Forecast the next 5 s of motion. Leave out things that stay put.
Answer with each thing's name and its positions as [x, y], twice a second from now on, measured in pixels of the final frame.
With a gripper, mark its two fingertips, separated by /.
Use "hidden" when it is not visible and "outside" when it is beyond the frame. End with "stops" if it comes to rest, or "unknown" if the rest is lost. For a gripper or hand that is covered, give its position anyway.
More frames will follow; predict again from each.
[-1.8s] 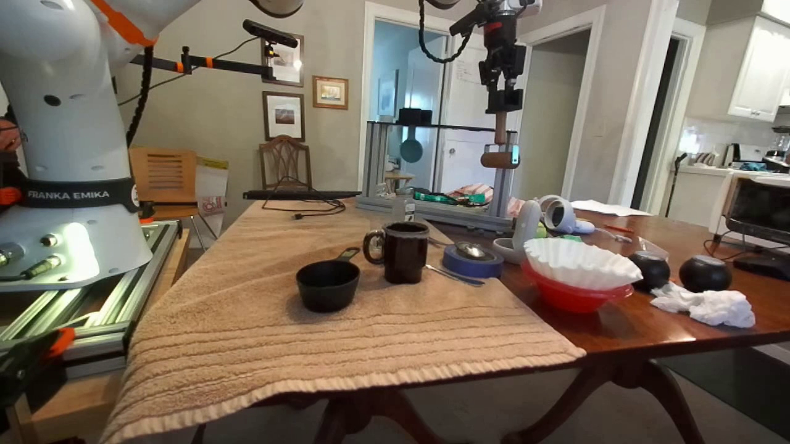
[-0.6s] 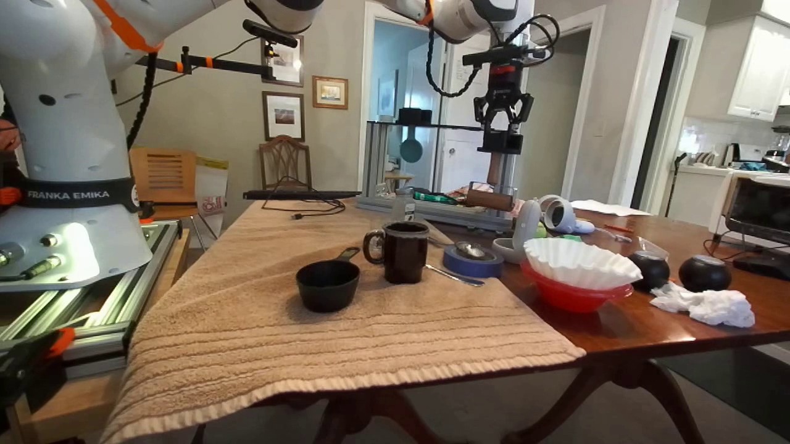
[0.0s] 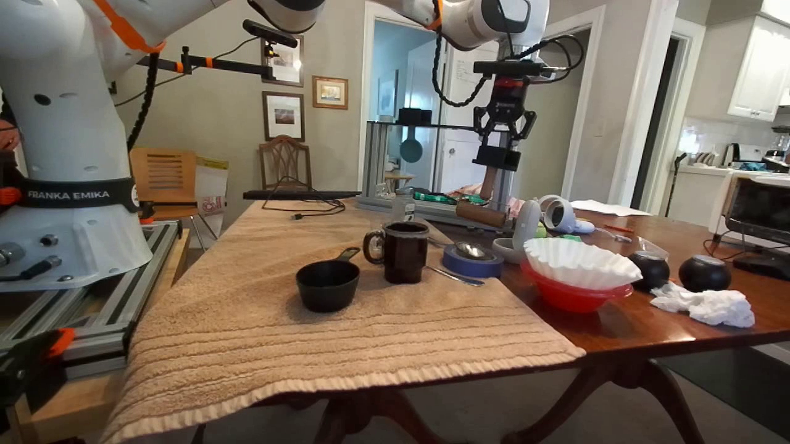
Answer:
wooden roller with black grip block: [488, 189] [485, 190] [484, 191] [489, 196] [486, 202] [491, 203] [489, 204] [485, 205] [481, 207] [478, 207] [474, 207]
gripper: [507, 157]/[485, 154] [504, 160]/[481, 156] [502, 160]/[481, 156] [505, 166]/[484, 163] [504, 174]/[483, 169] [507, 174]/[487, 169] [501, 174]/[482, 171] [499, 174]/[479, 174] [497, 176]/[474, 176] [492, 176]/[468, 176] [487, 181]/[464, 179]

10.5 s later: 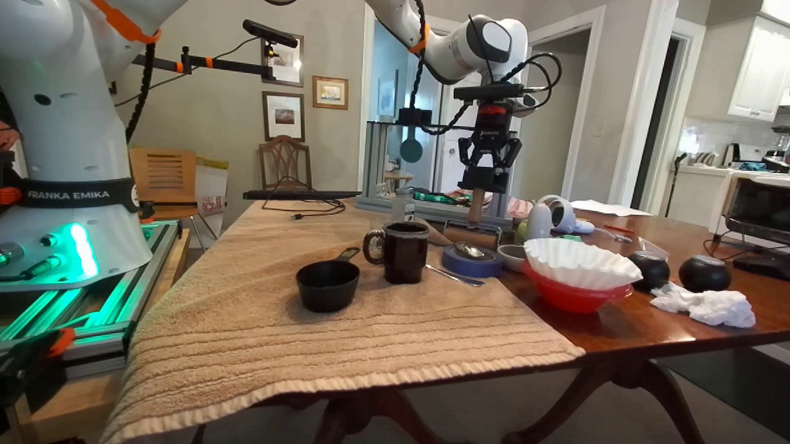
wooden roller with black grip block: [476, 210] [478, 208] [485, 205] [479, 200] [484, 161] [486, 135] [479, 125] [468, 117] [458, 118] [455, 131] [457, 137]
gripper: [492, 185]/[473, 184] [493, 184]/[475, 182] [499, 181]/[482, 178] [495, 178]/[477, 174] [496, 140]/[476, 139] [494, 102]/[474, 104] [493, 100]/[474, 102] [472, 88]/[453, 89] [467, 90]/[449, 91] [465, 107]/[449, 107] [469, 115]/[452, 114]

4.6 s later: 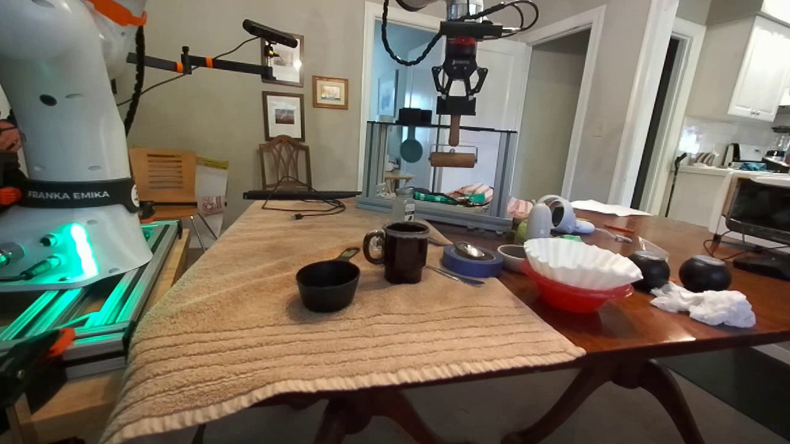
wooden roller with black grip block: [454, 134] [459, 137] [468, 133] [472, 133] [472, 130] [472, 130] [472, 131] [471, 135] [469, 142] stops
gripper: [465, 111]/[449, 110] [470, 113]/[453, 113] [479, 110]/[462, 110] [482, 109]/[465, 110] [482, 107]/[465, 108] [482, 106]/[465, 107] [481, 107]/[464, 108] [481, 111]/[464, 112] [480, 120]/[464, 120] stops

